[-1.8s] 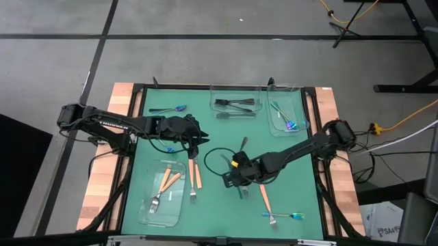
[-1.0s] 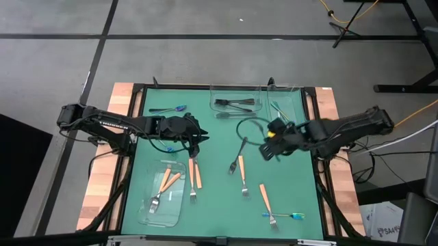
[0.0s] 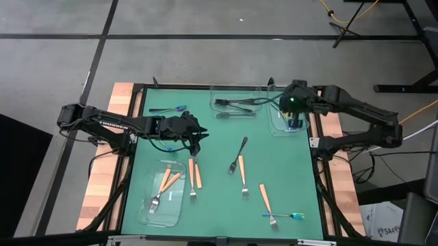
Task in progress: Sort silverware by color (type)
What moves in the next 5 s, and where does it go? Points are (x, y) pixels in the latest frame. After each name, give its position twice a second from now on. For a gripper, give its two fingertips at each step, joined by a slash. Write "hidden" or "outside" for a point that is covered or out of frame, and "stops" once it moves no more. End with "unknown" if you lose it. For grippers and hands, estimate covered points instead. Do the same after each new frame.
iridescent fork: (285, 112) (283, 111) (279, 113) (274, 113) (276, 114) stops
robot's left gripper: (208, 131)/(209, 135) (207, 130)/(209, 134) (206, 129)/(208, 133) (206, 129)/(207, 133) (205, 130)/(207, 133) (205, 130)/(207, 133) (205, 129)/(207, 132) (192, 132)/(195, 134) (172, 139)/(176, 140) (159, 141)/(164, 141) (160, 143)/(164, 143)
robot's right gripper: (287, 104)/(287, 104) (295, 93)/(295, 93) (288, 97)/(288, 97) (282, 108)/(282, 108) (281, 109)/(280, 107) (281, 109)/(278, 107) (282, 107)/(280, 104) (286, 100)/(284, 97) (290, 95)/(288, 91) (289, 97)/(288, 93) (287, 99)/(288, 94)

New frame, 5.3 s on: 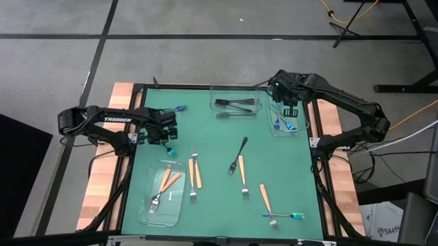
iridescent fork: (162, 143) (162, 143) (162, 143) (162, 143) (166, 141) (182, 125) (200, 116) (208, 119) (212, 120) stops
robot's left gripper: (161, 144)/(165, 144) (160, 146)/(164, 145) (160, 146)/(164, 145) (162, 145)/(163, 145) (167, 141)/(167, 141) (183, 125)/(183, 125) (203, 115)/(203, 115) (210, 120)/(211, 120) (214, 120)/(215, 121) (217, 122)/(217, 122) (218, 123)/(218, 123)
robot's right gripper: (287, 99)/(288, 95) (287, 99)/(288, 95) (287, 99)/(288, 95) (287, 99)/(288, 95) (287, 99)/(288, 95) (283, 103)/(283, 98) (265, 107)/(265, 103) (244, 114)/(243, 111) (225, 128)/(224, 124) (215, 131)/(215, 126) (213, 130)/(212, 125)

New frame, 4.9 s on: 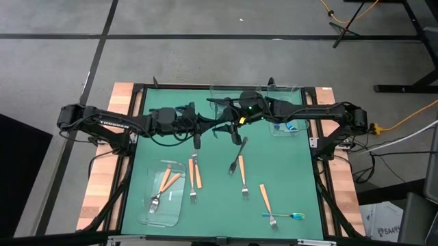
iridescent fork: (215, 120) (216, 120) (216, 118) (216, 118) (232, 109) (257, 96) (277, 90) (288, 93) (285, 110) (283, 115) (282, 115)
robot's right gripper: (213, 130)/(212, 125) (213, 129)/(212, 126) (212, 128)/(212, 128) (213, 128)/(213, 128) (227, 119)/(227, 119) (254, 98)/(254, 98) (278, 89)/(278, 89) (289, 99)/(289, 99) (284, 112)/(284, 112) (282, 118)/(282, 118) (282, 118)/(282, 117)

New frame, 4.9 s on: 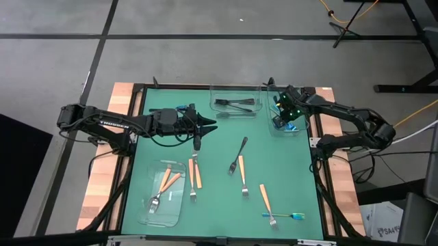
robot's right gripper: (282, 118)/(282, 118) (280, 118)/(283, 117) (280, 119)/(283, 117) (281, 114)/(284, 113) (272, 110)/(275, 108) (258, 131)/(260, 128) (259, 153)/(261, 150) (264, 183)/(266, 180) (267, 197)/(269, 194) (267, 202)/(270, 199) (266, 202)/(269, 200)

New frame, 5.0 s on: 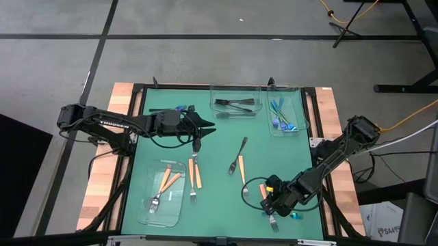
wooden-handled fork: (268, 206) (268, 206) (270, 206) (270, 205) (270, 205) (270, 203) (262, 191) (251, 168) (239, 145) (232, 137) (227, 135)
robot's right gripper: (266, 203)/(269, 200) (267, 206)/(270, 203) (266, 201)/(269, 199) (267, 202)/(270, 199) (270, 199)/(270, 199) (265, 197)/(265, 197) (256, 186)/(257, 186) (247, 163)/(247, 162) (232, 138)/(232, 137) (225, 124)/(225, 124) (223, 124)/(223, 124)

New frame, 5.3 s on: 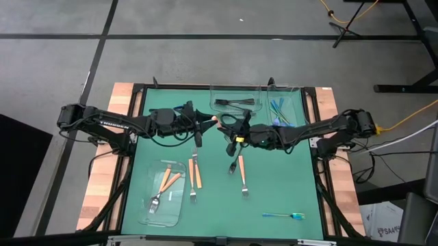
wooden-handled fork: (224, 133) (221, 133) (221, 133) (218, 134) (206, 142) (181, 170) (167, 182) (162, 189) (160, 191) (162, 194) (163, 195)
robot's left gripper: (216, 117)/(218, 121) (216, 117)/(218, 121) (217, 118)/(217, 120) (217, 119)/(217, 121) (207, 126)/(207, 128) (187, 158)/(187, 159) (176, 171)/(177, 172) (175, 179)/(176, 181) (176, 177)/(177, 179) stops
robot's right gripper: (220, 126)/(220, 126) (217, 126)/(217, 126) (216, 128)/(217, 127) (217, 133)/(220, 127) (231, 136)/(233, 128) (232, 136)/(234, 128) (232, 136)/(234, 129) (232, 136)/(234, 129) (232, 136)/(234, 129) (232, 137)/(234, 129) (232, 144)/(233, 137)

